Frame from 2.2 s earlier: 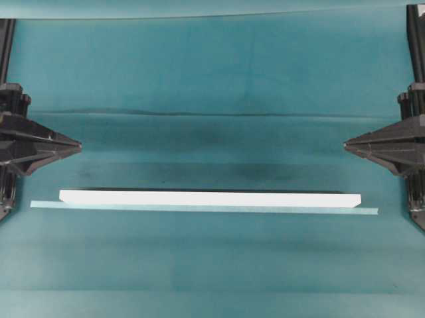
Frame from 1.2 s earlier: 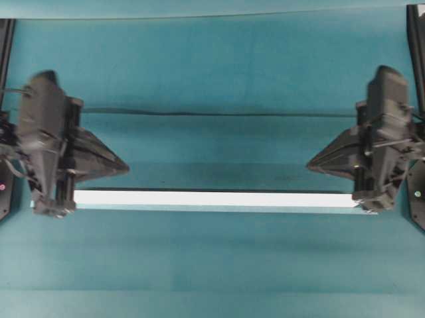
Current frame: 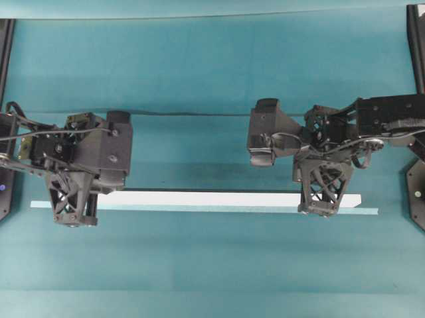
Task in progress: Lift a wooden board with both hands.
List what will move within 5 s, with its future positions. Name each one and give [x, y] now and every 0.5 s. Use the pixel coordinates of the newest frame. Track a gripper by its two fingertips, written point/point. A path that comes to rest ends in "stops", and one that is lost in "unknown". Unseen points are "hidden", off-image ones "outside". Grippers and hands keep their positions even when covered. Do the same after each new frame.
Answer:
long white wooden board: [210, 199] [210, 199] [210, 199] [210, 199] [210, 199] [210, 199] [210, 199] [210, 199] [210, 194] [208, 185] [211, 175]
left gripper: [118, 182]/[118, 187] [122, 166]/[122, 209] [119, 170]/[119, 215] [117, 173]/[117, 216] [117, 175]/[117, 214] [116, 182]/[116, 210] [115, 188]/[115, 206] [115, 191]/[115, 205] [110, 187]/[110, 201] [100, 177]/[100, 193] [95, 166]/[95, 183]
right gripper: [299, 177]/[299, 182] [298, 166]/[296, 204] [294, 170]/[293, 214] [291, 173]/[289, 217] [290, 175]/[288, 216] [291, 181]/[289, 212] [291, 187]/[290, 208] [292, 191]/[292, 206] [295, 186]/[294, 201] [300, 177]/[300, 193] [306, 167]/[305, 184]

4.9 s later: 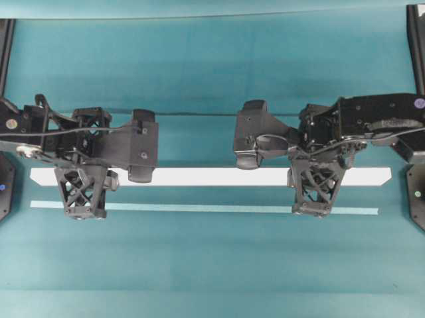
long white wooden board: [211, 176] [210, 168] [210, 159] [210, 147] [210, 140] [209, 136] [210, 139] [209, 156] [207, 169] [207, 179] [210, 187]
left gripper: [96, 168]/[96, 185] [90, 158]/[90, 176] [81, 148]/[81, 168] [71, 136]/[71, 158] [61, 127]/[61, 151] [55, 121]/[55, 146] [63, 125]/[63, 148] [83, 144]/[83, 164] [95, 160]/[95, 177] [105, 172]/[105, 188] [113, 179]/[113, 194]
right gripper: [305, 168]/[304, 185] [310, 160]/[309, 178] [318, 149]/[317, 170] [324, 136]/[323, 159] [327, 129]/[326, 154] [330, 126]/[328, 151] [328, 129]/[327, 154] [314, 147]/[313, 167] [303, 160]/[302, 178] [295, 172]/[294, 187] [293, 180]/[292, 194]

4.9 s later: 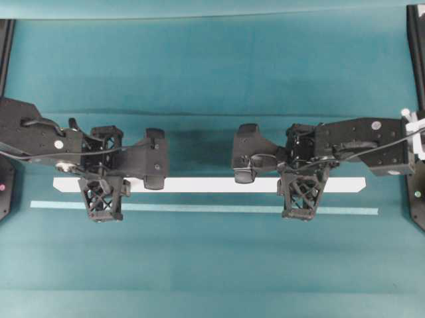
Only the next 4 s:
long white wooden board: [209, 185] [212, 192] [209, 194] [210, 196] stops
left gripper: [112, 178]/[112, 192] [116, 184]/[116, 197] [115, 186]/[115, 200] [115, 188]/[115, 202] [113, 188]/[113, 203] [111, 188]/[111, 204] [111, 181]/[111, 209] [118, 169]/[119, 213] [131, 166]/[128, 205]
right gripper: [292, 178]/[292, 192] [294, 187]/[293, 201] [292, 189]/[291, 203] [293, 191]/[292, 205] [293, 191]/[293, 206] [294, 185]/[293, 210] [294, 180]/[292, 213] [290, 176]/[288, 209] [282, 162]/[279, 199]

